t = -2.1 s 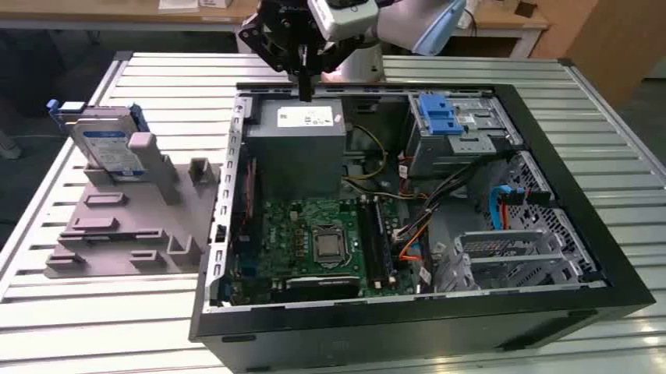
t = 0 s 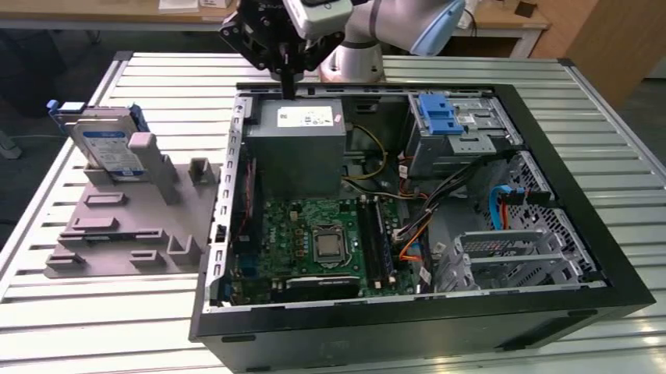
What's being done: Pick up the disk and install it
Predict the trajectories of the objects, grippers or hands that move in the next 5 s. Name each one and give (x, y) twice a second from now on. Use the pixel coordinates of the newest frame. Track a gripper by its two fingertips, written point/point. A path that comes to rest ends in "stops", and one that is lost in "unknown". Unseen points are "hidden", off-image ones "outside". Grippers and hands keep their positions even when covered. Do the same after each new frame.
black robot gripper: (286, 100)/(292, 100) (281, 100)/(287, 100) (277, 100)/(283, 100) (275, 100)/(281, 100) (275, 100)/(281, 100) (270, 99)/(276, 99) (265, 99)/(272, 99) (259, 99)/(266, 99) (253, 97)/(259, 97) (248, 95)/(254, 95) (243, 93)/(249, 93)

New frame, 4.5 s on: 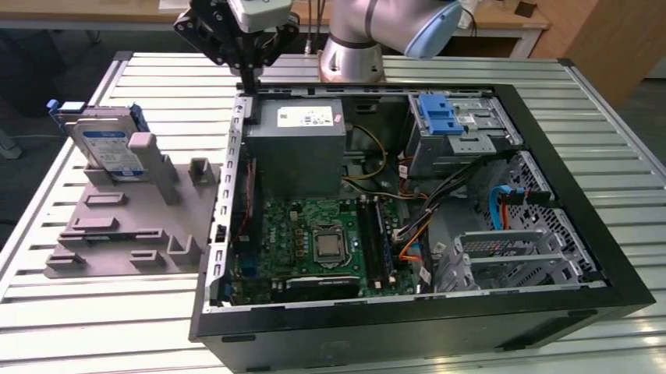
black robot gripper: (248, 95)/(254, 95) (243, 93)/(249, 93) (238, 91)/(244, 91) (233, 90)/(239, 90) (225, 89)/(231, 89) (216, 89)/(222, 89) (207, 89)/(213, 89) (198, 88)/(204, 88) (192, 88)/(198, 88) stops

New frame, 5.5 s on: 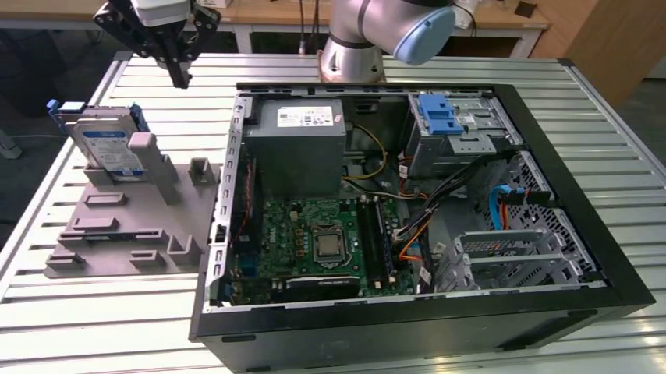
black robot gripper: (178, 88)/(184, 88) (168, 88)/(174, 88) (158, 87)/(164, 87) (152, 87)/(158, 87) (148, 87)/(154, 87) (143, 86)/(149, 86) (134, 86)/(140, 86) (125, 86)/(131, 86) (114, 85)/(121, 85) (108, 85)/(114, 85) (98, 84)/(104, 84)

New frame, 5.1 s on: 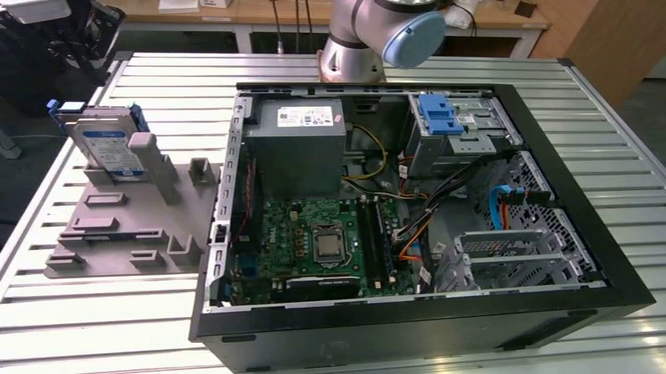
black robot gripper: (96, 84)/(102, 84) (89, 84)/(95, 84) (80, 84)/(86, 84) (73, 84)/(79, 84) (66, 83)/(72, 83) (64, 83)/(70, 83) (63, 83)/(69, 83) (62, 83)/(68, 83) (57, 83)/(63, 83) (52, 83)/(58, 83) (49, 83)/(56, 83)

